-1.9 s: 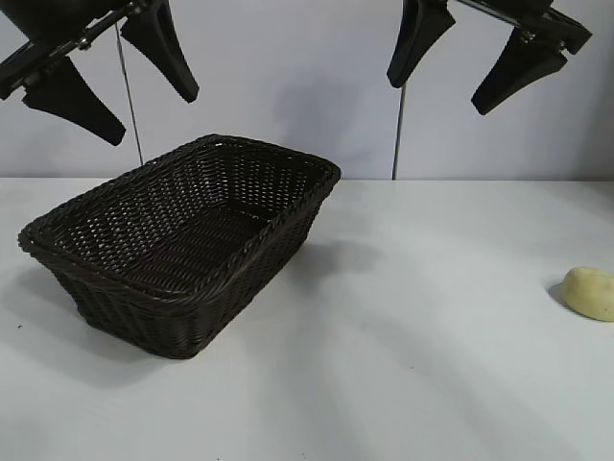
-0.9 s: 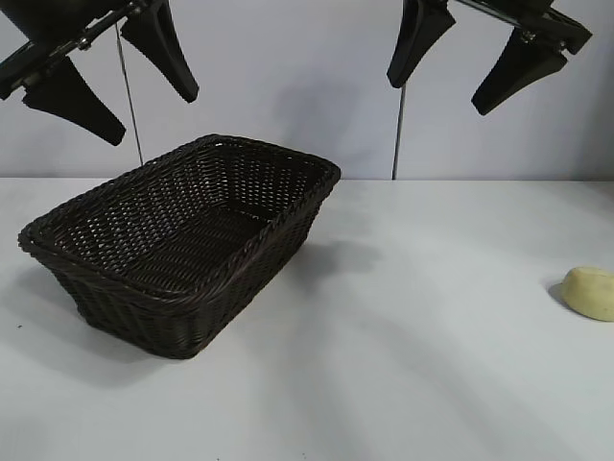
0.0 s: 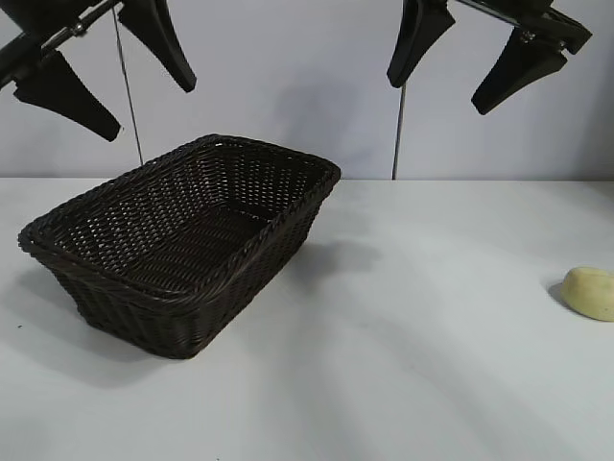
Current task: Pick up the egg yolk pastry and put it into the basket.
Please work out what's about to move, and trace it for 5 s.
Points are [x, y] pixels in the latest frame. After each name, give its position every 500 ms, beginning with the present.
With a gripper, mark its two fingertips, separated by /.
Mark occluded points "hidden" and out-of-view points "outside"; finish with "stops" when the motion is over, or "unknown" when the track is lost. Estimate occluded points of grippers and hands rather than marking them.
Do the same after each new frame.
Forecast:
dark wicker basket: [180, 244] [180, 244] [180, 244] [180, 244] [180, 244] [189, 240] [198, 237] [215, 235] [241, 208] [259, 195] [267, 213]
robot's left gripper: [139, 141]/[191, 111] [93, 187]/[159, 157] [50, 256]/[116, 217] [46, 251]/[108, 210] [56, 291]/[116, 252] [79, 342]/[134, 304] [104, 327]/[120, 315] [113, 306]/[122, 298] [129, 272]/[138, 264] [124, 242]/[135, 236] [136, 225]/[146, 222]

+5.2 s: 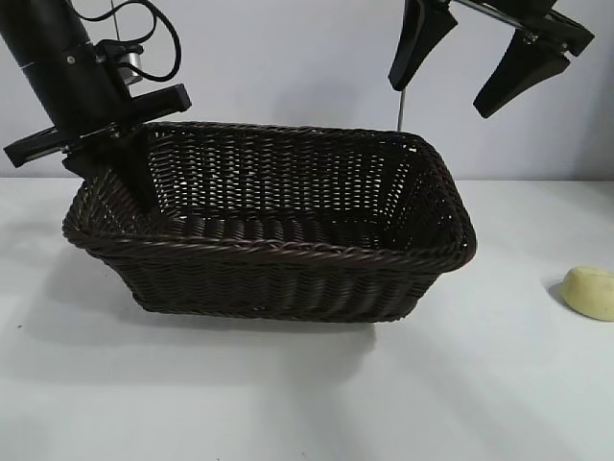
dark wicker basket: [271, 222] [293, 250] [305, 255] stops
robot's left gripper: [148, 226]/[157, 224] [184, 255]/[192, 253] [185, 259]/[197, 256] [158, 253]/[198, 245] [123, 135]/[167, 125] [137, 156]/[182, 138] [158, 163]/[201, 142] [161, 165]/[204, 144] stops
robot's right gripper: [406, 105]/[462, 124] [406, 105]/[462, 124] [406, 105]/[462, 124] [406, 105]/[462, 124] [406, 105]/[462, 124] [404, 101]/[460, 121] [405, 103]/[461, 122] [453, 138]/[509, 155] [555, 184]/outside [565, 245]/outside [569, 301]/outside

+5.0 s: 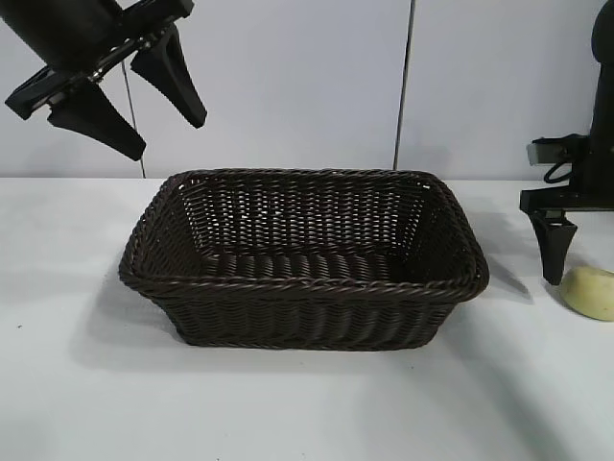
yellow egg yolk pastry: [592, 294] [596, 291] [600, 266] [605, 173] [570, 125] [460, 133] [397, 171] [371, 222] [345, 273] stops
robot's right gripper: [568, 298]/outside [599, 304]/outside [601, 299]/[605, 299] [608, 178]/[612, 178] [582, 133]/[586, 134] [458, 142]/[462, 143] [372, 151]/[377, 152] [350, 228]/[354, 228] [333, 228]/[361, 228] [356, 173]/[395, 176] [437, 123]/[476, 132]

